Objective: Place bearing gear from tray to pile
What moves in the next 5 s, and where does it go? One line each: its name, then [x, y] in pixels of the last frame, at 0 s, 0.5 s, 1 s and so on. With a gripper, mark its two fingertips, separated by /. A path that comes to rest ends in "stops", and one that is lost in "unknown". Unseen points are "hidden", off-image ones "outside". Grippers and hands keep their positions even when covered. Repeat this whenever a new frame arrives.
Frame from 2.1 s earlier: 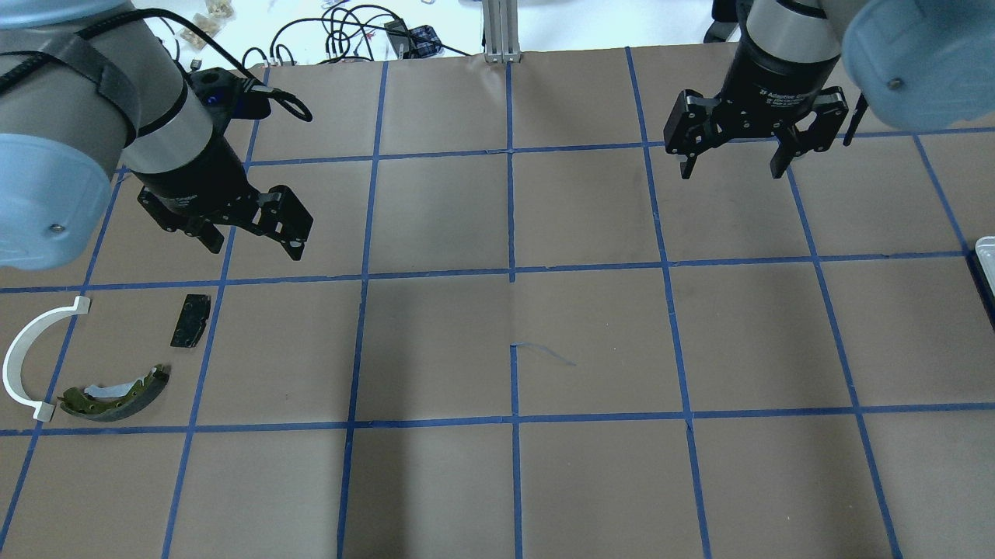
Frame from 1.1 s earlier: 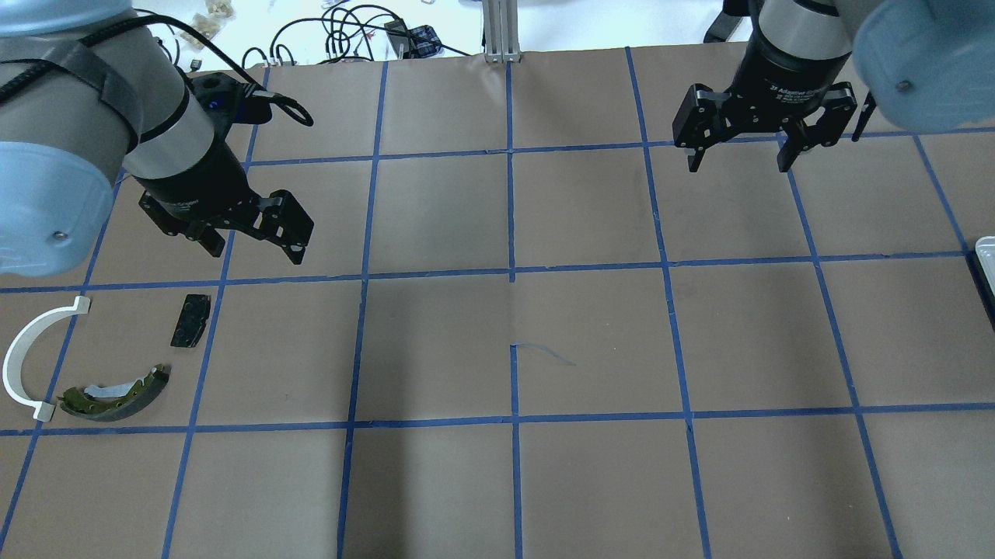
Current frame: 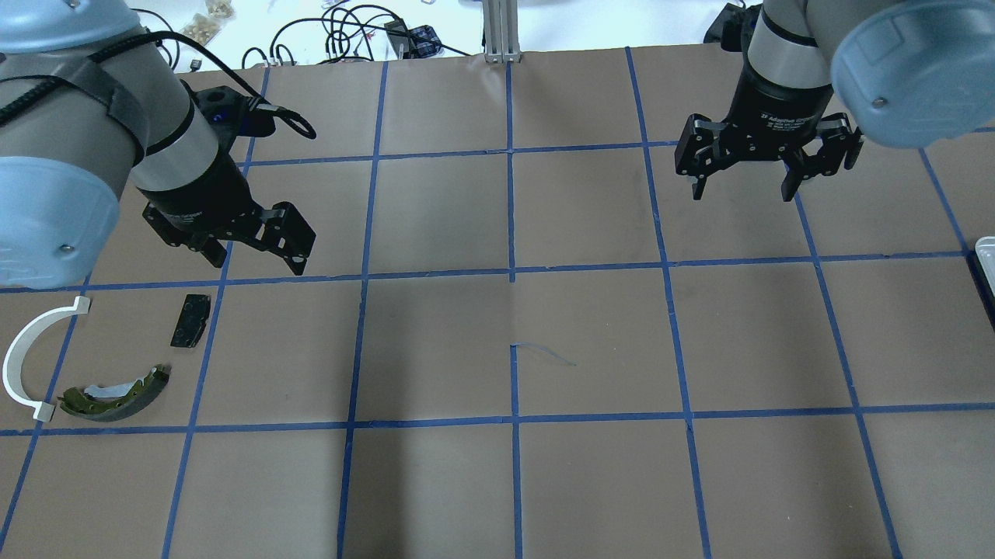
robot's right gripper: [703, 195]/[786, 195] [786, 181]/[869, 181] [919, 169]/outside outside outside outside outside outside outside outside outside

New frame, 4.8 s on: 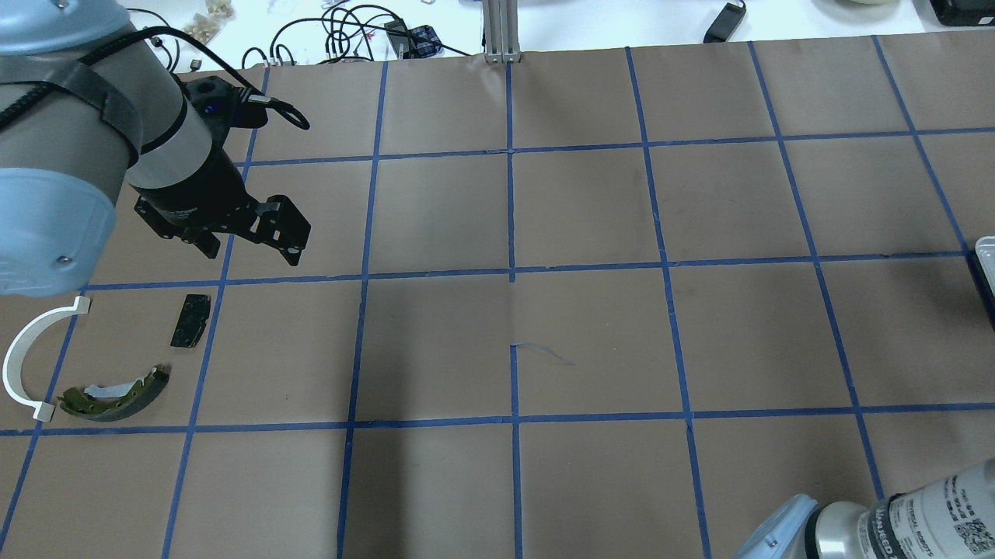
small black bearing gear: hidden hidden [917, 231] [709, 251] [574, 287] [527, 306] [493, 323] [459, 339] stops
robot's left gripper: [217, 254]/[292, 259] [216, 255]/[292, 261] [216, 254]/[291, 261] [215, 252]/[291, 258] [213, 250]/[288, 256] [218, 253]/[292, 258] [222, 258]/[295, 262] [238, 252]/[308, 255] [327, 263]/[391, 268] [396, 296]/[454, 300] [417, 315]/[471, 320]
robot's right gripper: outside outside [909, 225]/[919, 223] [709, 247]/[719, 247] [571, 288]/[580, 288] [489, 332]/[498, 332] [470, 321]/[501, 323] [586, 261]/[649, 267] [834, 239]/[906, 243] outside outside

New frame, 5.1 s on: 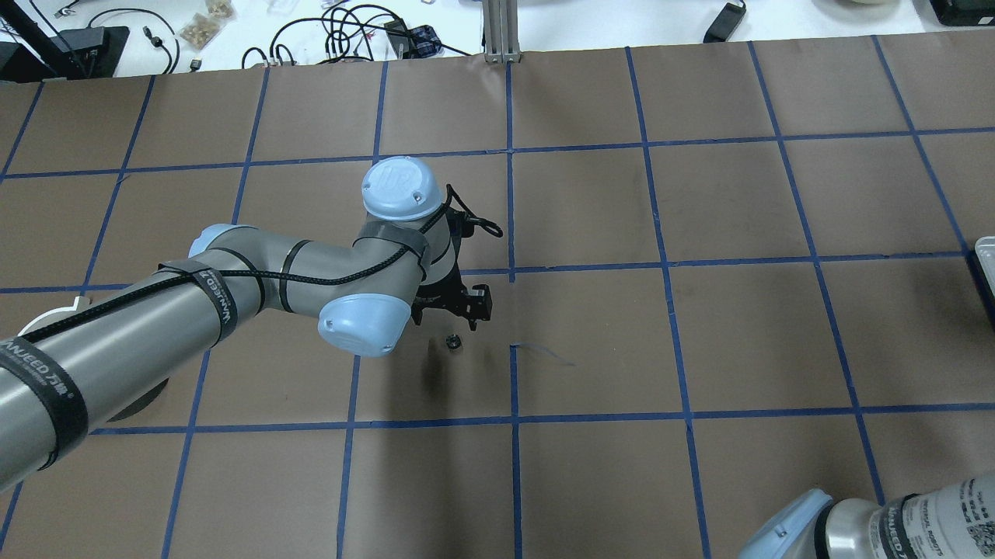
small black bearing gear: [454, 342] [454, 342] [445, 324] [435, 305] [410, 288] [303, 279] [195, 270] [153, 287] [145, 318] [147, 330] [149, 332]
small black bearing gear: hidden hidden hidden hidden hidden hidden [720, 245] [638, 270] [515, 307] [481, 322] [480, 325]
robot's left gripper: [419, 318]/[471, 322] [427, 327]/[472, 332] [433, 337]/[468, 341] [443, 333]/[456, 334] [402, 277]/[417, 278] [267, 241]/[281, 243] [175, 253]/[189, 255] [125, 291]/[138, 293] [131, 322]/[143, 324] [134, 327]/[148, 329] [128, 281]/[176, 289]
robot's right gripper: outside outside outside outside outside [993, 236]/outside [792, 229]/[809, 229] [594, 281]/[610, 281] [495, 316]/[510, 317] [480, 295]/[509, 297] [581, 213]/[643, 213]

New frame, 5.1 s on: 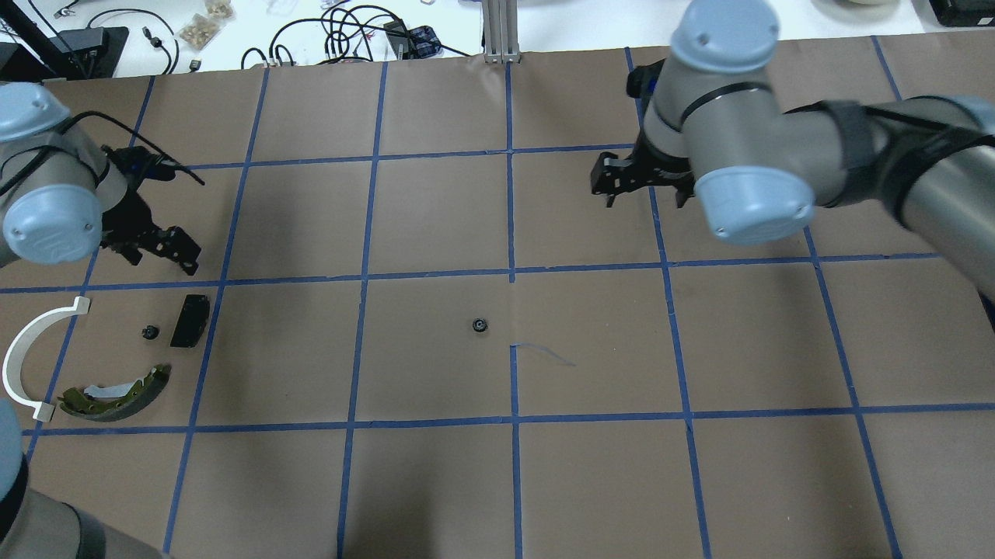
small black bearing gear: [480, 325] [480, 325] [480, 325] [480, 325] [480, 325] [480, 325] [480, 325] [472, 316] [428, 287] [306, 239] [187, 216]
robot's left gripper: [135, 264]/[187, 273] [258, 214]/[313, 216] [393, 245]/[449, 248] [430, 294]/[486, 300] [443, 310]/[495, 315] [451, 318]/[493, 321] [454, 319]/[492, 322] [466, 317]/[480, 318] [419, 267]/[434, 267] [301, 209]/[316, 210] [177, 214]/[192, 216]
robot's right gripper: [610, 204]/[674, 203] [681, 184]/[760, 184] [700, 188]/[785, 186] [702, 203]/[788, 202] stops

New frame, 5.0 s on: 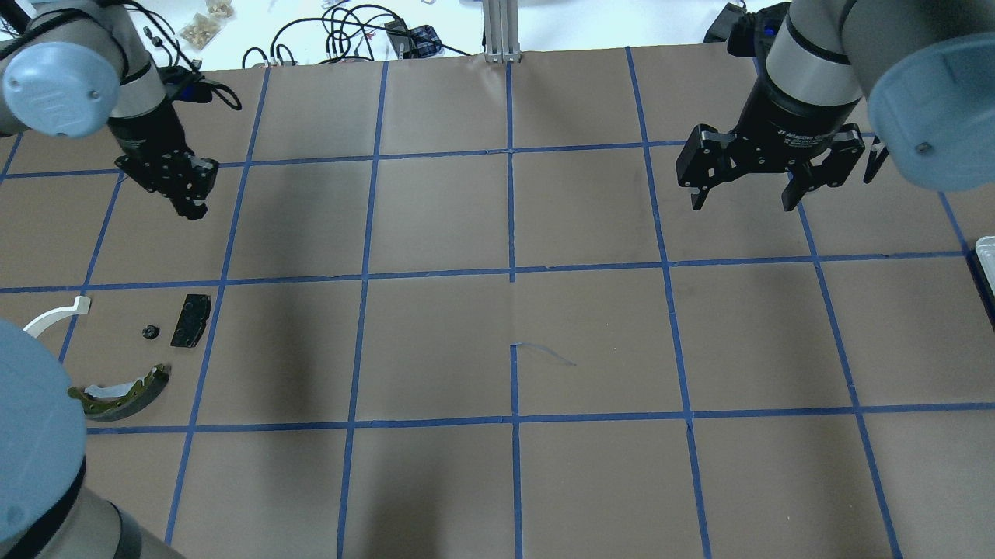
small black bearing gear: [194, 213] [117, 252] [112, 290] [119, 314] [129, 321] [135, 328] stops
robot's left gripper: [186, 212]/[201, 214] [100, 252]/[114, 253] [100, 293]/[113, 294] [109, 315]/[121, 316] [118, 321]/[130, 322] [119, 323]/[136, 324] [92, 285]/[142, 288] [143, 201]/[204, 199] [204, 164]/[277, 167] [258, 187]/[334, 192] [243, 204]/[320, 208]

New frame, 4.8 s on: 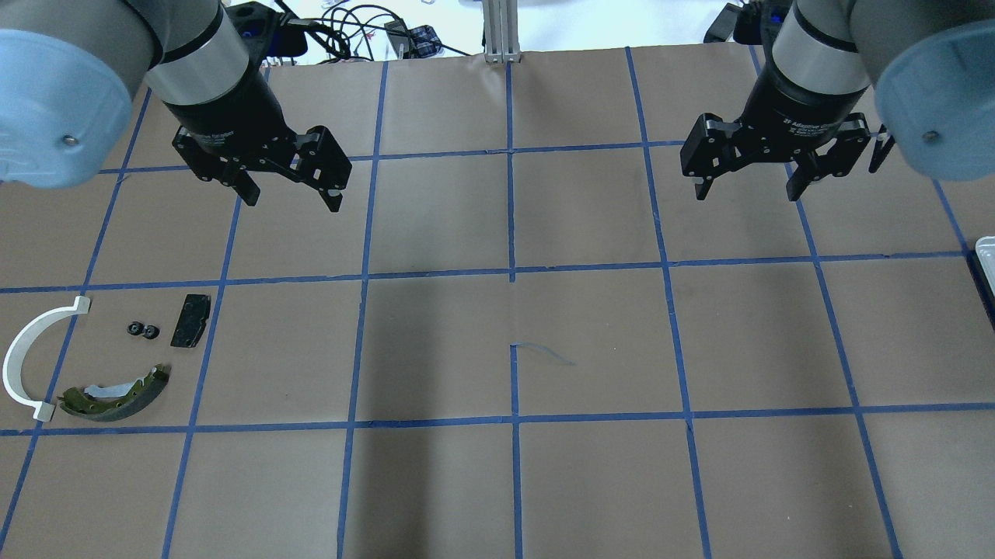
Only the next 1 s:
robot's left gripper: [255, 201]/[331, 206] [229, 210]/[306, 214] [231, 219]/[307, 222]

